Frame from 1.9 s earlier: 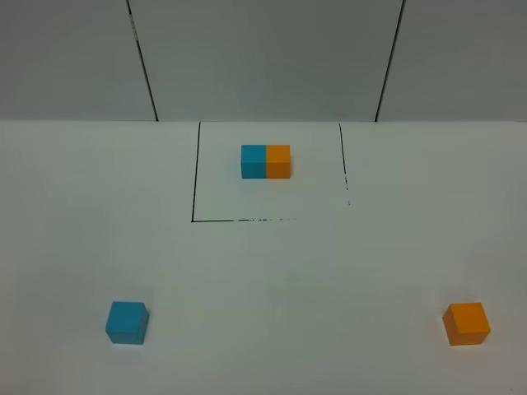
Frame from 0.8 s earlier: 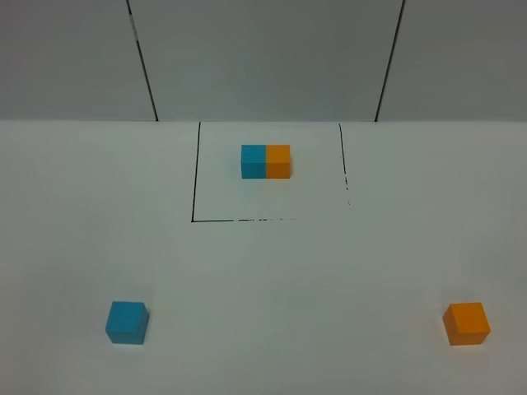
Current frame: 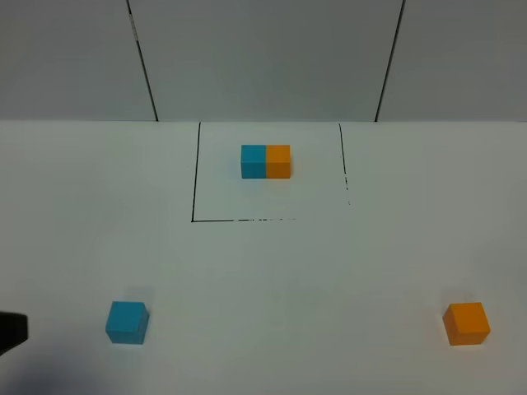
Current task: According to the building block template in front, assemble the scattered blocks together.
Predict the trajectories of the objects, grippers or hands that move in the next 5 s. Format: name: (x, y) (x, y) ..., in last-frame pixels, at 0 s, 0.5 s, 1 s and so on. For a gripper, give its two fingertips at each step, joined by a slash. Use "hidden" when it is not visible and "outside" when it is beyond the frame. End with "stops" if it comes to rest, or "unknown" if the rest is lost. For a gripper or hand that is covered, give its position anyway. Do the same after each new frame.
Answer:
blue cube: (128, 323) (128, 323) (128, 323) (128, 323) (128, 323) (128, 323) (128, 323) (124, 323) (120, 316) hidden (217, 233)
left gripper: outside (77, 322)/(148, 318) (54, 315)/(128, 312) (79, 319)/(149, 316) (94, 332)/(161, 328) (95, 339)/(161, 335) (95, 341)/(159, 337) (98, 341)/(145, 340) (100, 332)/(138, 334) (128, 261)/(148, 277) (207, 230)/(212, 259)

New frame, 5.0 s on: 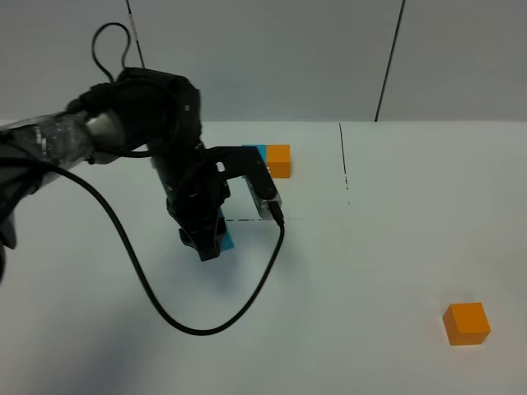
blue cube: (215, 232) (239, 243) (263, 254) (273, 263) stops
left gripper: (205, 230)/(210, 258) (231, 240)/(234, 270) (258, 250)/(258, 282) (268, 259)/(267, 293) (268, 261)/(267, 295) (268, 250)/(266, 299) (272, 224)/(275, 269) (143, 188)/(185, 219) outside outside outside

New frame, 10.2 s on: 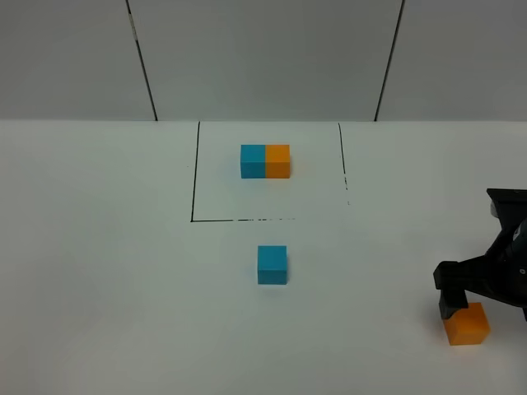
orange cube: (466, 323) (466, 323) (466, 323) (466, 323) (467, 324) (472, 325) hidden (365, 267) (344, 267) (337, 267) (331, 266)
right gripper: (445, 318)/(525, 320) (438, 333)/(516, 332) (437, 341)/(511, 337) (435, 344)/(507, 340) (435, 343)/(501, 338) (456, 342)/(490, 337) (438, 317)/(453, 299) (377, 300)/(371, 265) (357, 300)/(351, 265) (350, 300)/(345, 265) (344, 300)/(339, 264)

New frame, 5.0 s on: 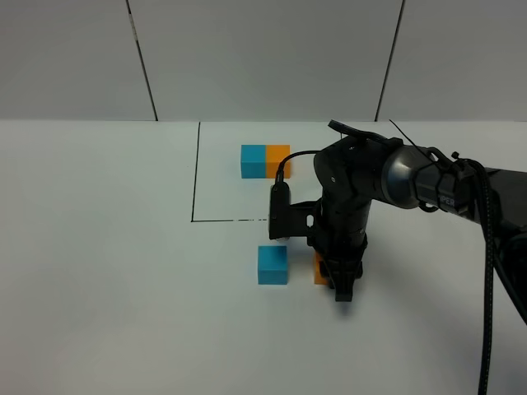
orange cube: (330, 266) (321, 266) (315, 266) (313, 265) (311, 264) (304, 264) stops
right gripper: (343, 300)/(338, 264) (333, 298)/(329, 263) (327, 298)/(323, 264) (325, 297)/(321, 262) (323, 295)/(319, 261) (316, 296)/(312, 262) (315, 296)/(311, 262) (316, 296)/(311, 262) (315, 297)/(311, 260) (308, 299)/(310, 250) (374, 280)/(374, 238)

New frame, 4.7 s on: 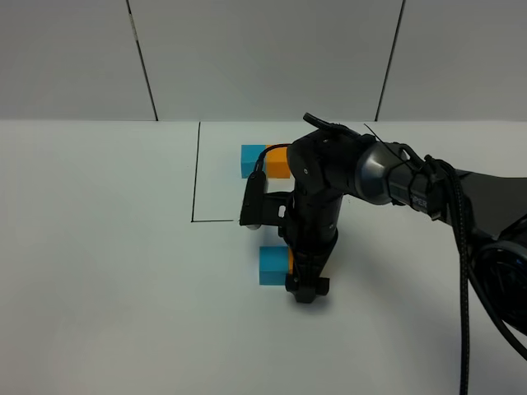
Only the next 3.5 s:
right gripper: (305, 301)/(309, 244) (413, 268)/(410, 234) (525, 254)/(518, 239) outside outside outside outside outside

